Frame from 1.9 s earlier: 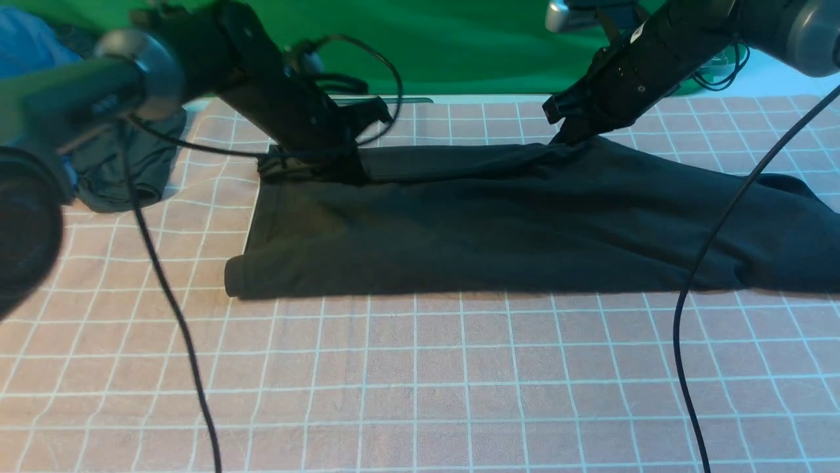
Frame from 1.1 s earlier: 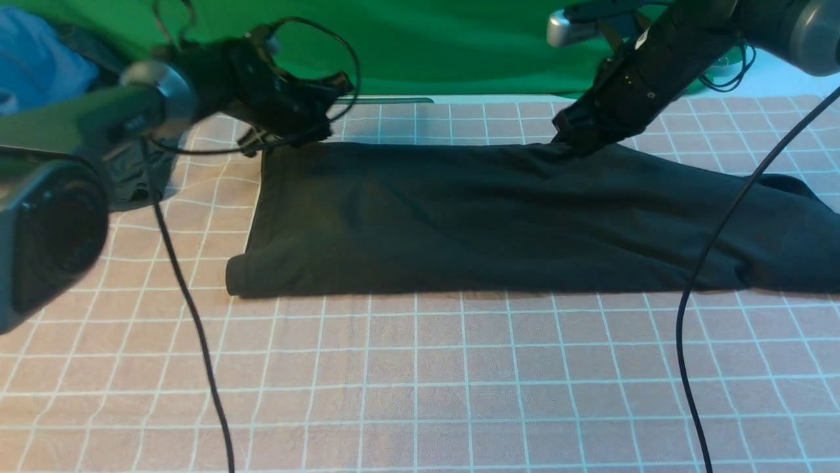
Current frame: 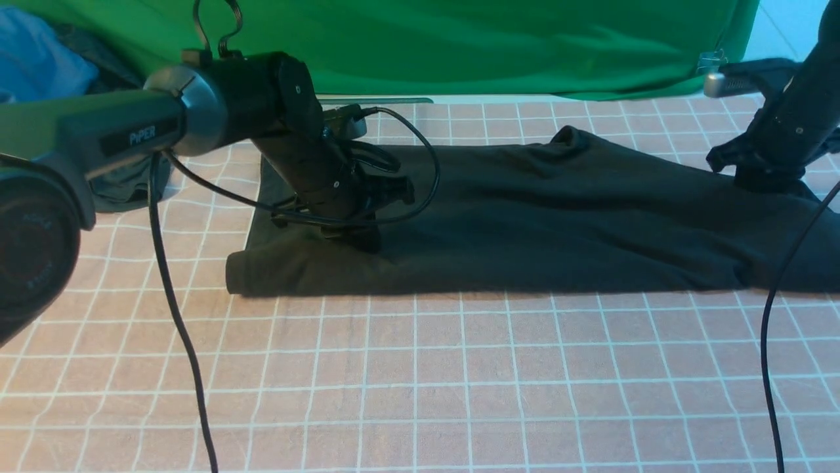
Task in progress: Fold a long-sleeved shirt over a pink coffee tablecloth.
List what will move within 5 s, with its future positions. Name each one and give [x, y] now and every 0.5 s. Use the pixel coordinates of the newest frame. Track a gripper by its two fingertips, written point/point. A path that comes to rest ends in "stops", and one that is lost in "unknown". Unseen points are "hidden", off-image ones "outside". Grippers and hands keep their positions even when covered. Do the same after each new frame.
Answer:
dark long-sleeved shirt: [533, 221] [533, 221] [533, 221] [541, 217] [548, 213] [552, 212] [556, 210] [558, 209] [558, 207] [571, 200] [571, 201]
robot's right gripper: [735, 198]/[741, 197] [697, 220]/[724, 211] [723, 196]/[763, 184] [736, 190]/[743, 188] [756, 134]/[764, 132] [734, 127]/[781, 119] [717, 168]/[763, 164] [687, 192]/[730, 186] [707, 170]/[712, 169] [739, 138]/[748, 136] [777, 110]/[825, 104]

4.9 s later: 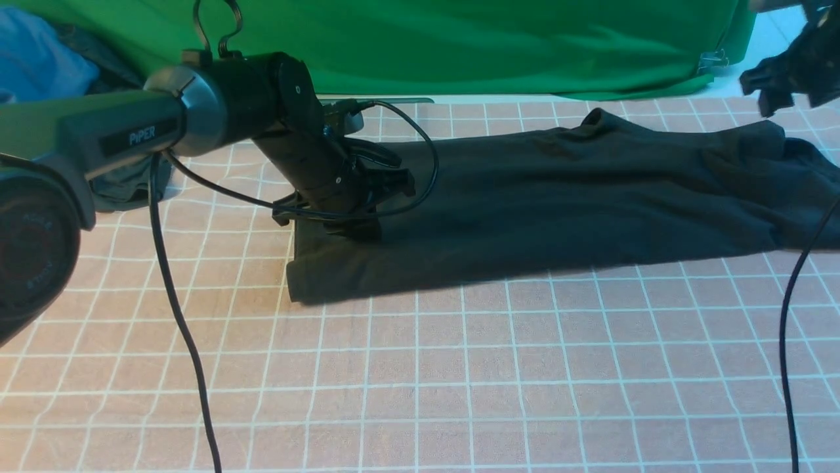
dark long-sleeved shirt: [571, 201] [571, 201] [575, 200] [581, 198] [581, 198] [581, 198] [544, 212] [482, 235] [420, 258] [415, 259] [428, 265]
robot's left gripper: [377, 237]/[378, 237] [375, 239]/[376, 239] [374, 240]/[376, 240] [373, 241]/[375, 241] [309, 222]/[310, 222] [285, 268]/[339, 259] [320, 303]/[338, 301] [226, 263]/[232, 263] [75, 309]/[80, 308] [71, 297]/[77, 295] [74, 296]/[79, 295]
robot's right gripper: [765, 110]/[811, 102] [748, 138]/[782, 138] [793, 98]/[797, 97] [790, 93]/[811, 91] [838, 60]/outside [787, 57]/[790, 57] [783, 69]/[787, 69] [835, 73]/[839, 73] [774, 231]/[816, 233] [699, 294]/[734, 294] [771, 306]/[777, 306]

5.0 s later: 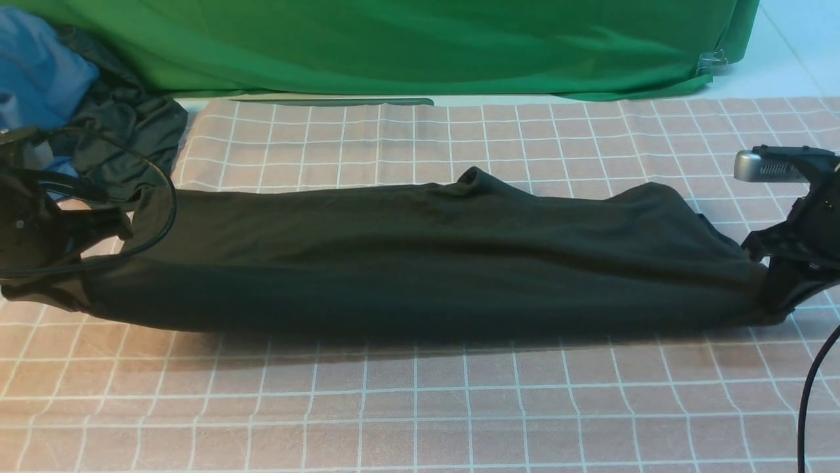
robot's left gripper: [74, 296]/[79, 295] [35, 301]/[71, 292] [98, 267]/[143, 246] [102, 269]/[139, 253] [102, 274]/[139, 258] [102, 274]/[139, 258] [102, 274]/[139, 258] [101, 286]/[139, 269] [101, 233]/[104, 232] [37, 177]/[38, 177] [31, 190]/[33, 190]
robot's right gripper: [771, 306]/[777, 306] [773, 252]/[795, 252] [665, 185]/[709, 178] [660, 191]/[664, 190] [684, 166]/[696, 164] [564, 150]/[567, 149] [487, 177]/[489, 176] [565, 123]/[567, 122] [735, 232]/[782, 228] [712, 265]/[771, 261] [765, 263]/[776, 262]

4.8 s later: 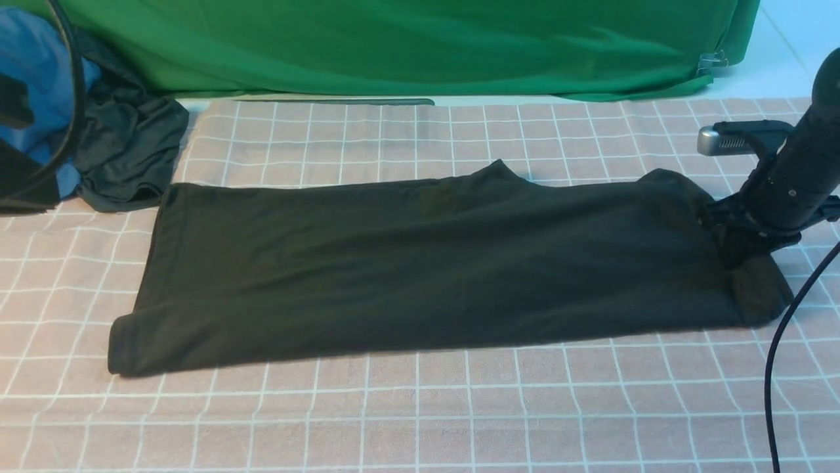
dark long-sleeved shirt: [444, 267] [427, 261] [410, 256] [391, 256] [369, 265] [363, 270] [362, 271] [362, 271] [362, 271] [359, 270] [354, 269]
robot's left gripper: [33, 191]/[35, 190] [25, 189]/[27, 188] [44, 182]/[46, 182] [47, 181]/[49, 180] [47, 181]/[49, 180] [47, 181]/[49, 180] [117, 168]/[119, 167] [222, 243]/[235, 239] [237, 296]/[279, 279] [207, 263]/[211, 263] [172, 272]/[187, 273]
robot's right gripper: [730, 265]/[741, 265] [825, 207]/[838, 206] [586, 58]/[598, 58] [303, 133]/[316, 135] [235, 187]/[248, 188] [210, 217]/[257, 222] [442, 118]/[446, 117] [541, 149]/[544, 147] [534, 143]/[537, 141] [528, 144]/[531, 142] [493, 148]/[496, 146]

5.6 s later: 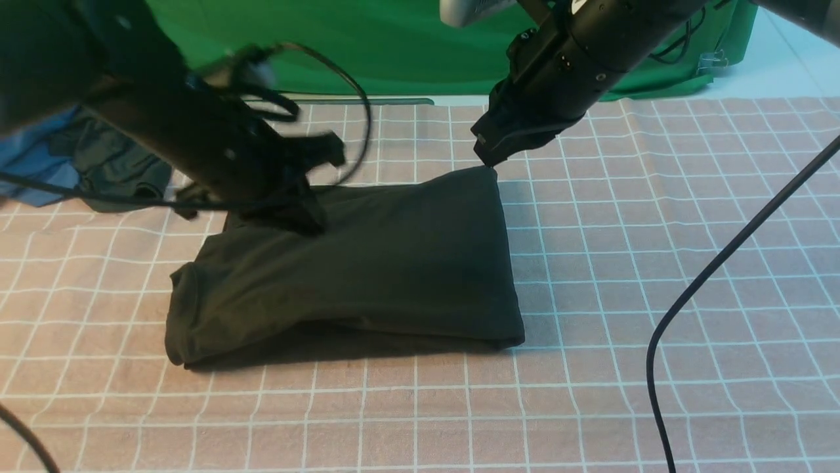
robot's left gripper: [316, 224]/[317, 223] [288, 349]/[289, 349] [272, 282]/[273, 282] [216, 337]/[217, 337] [188, 315]/[189, 315] [353, 273]/[355, 273] [375, 336]/[376, 335] [250, 180]/[251, 179] [193, 241]/[220, 234] [204, 257]/[229, 252] [203, 216]/[206, 216]
robot's right gripper: [482, 152]/[485, 150] [488, 148]/[490, 147] [501, 178]/[504, 176] [464, 274]/[467, 272] [488, 310]/[490, 308] [542, 228]/[544, 226] [617, 155]/[620, 154] [617, 157]/[621, 156] [617, 157]/[621, 156] [614, 153]/[618, 151] [607, 150]/[611, 148]

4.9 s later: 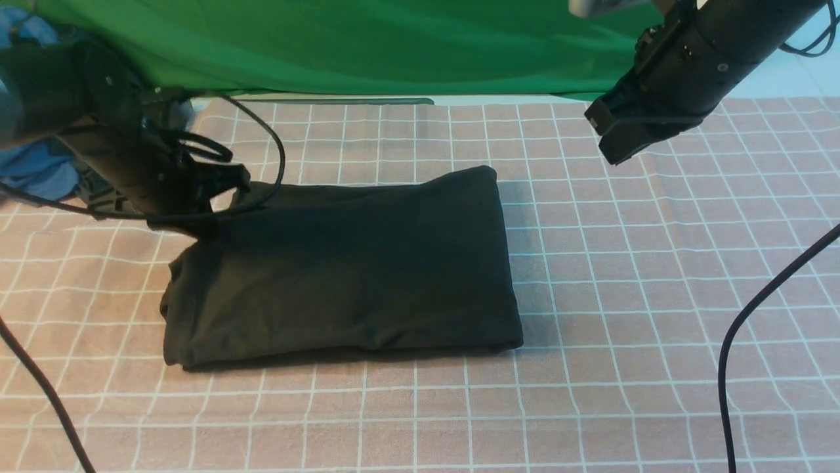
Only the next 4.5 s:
dark long-sleeved shirt: [350, 269] [333, 264] [344, 268] stops
robot's left gripper: [208, 232]/[211, 232] [196, 177]/[199, 177] [182, 190]/[214, 182] [196, 112]/[198, 111] [77, 240]/[78, 240] [44, 327]/[45, 327] [7, 328]/[8, 328] outside stops
robot's right gripper: [608, 150]/[612, 149] [607, 149]/[611, 148] [607, 139]/[610, 137] outside outside outside outside outside outside outside

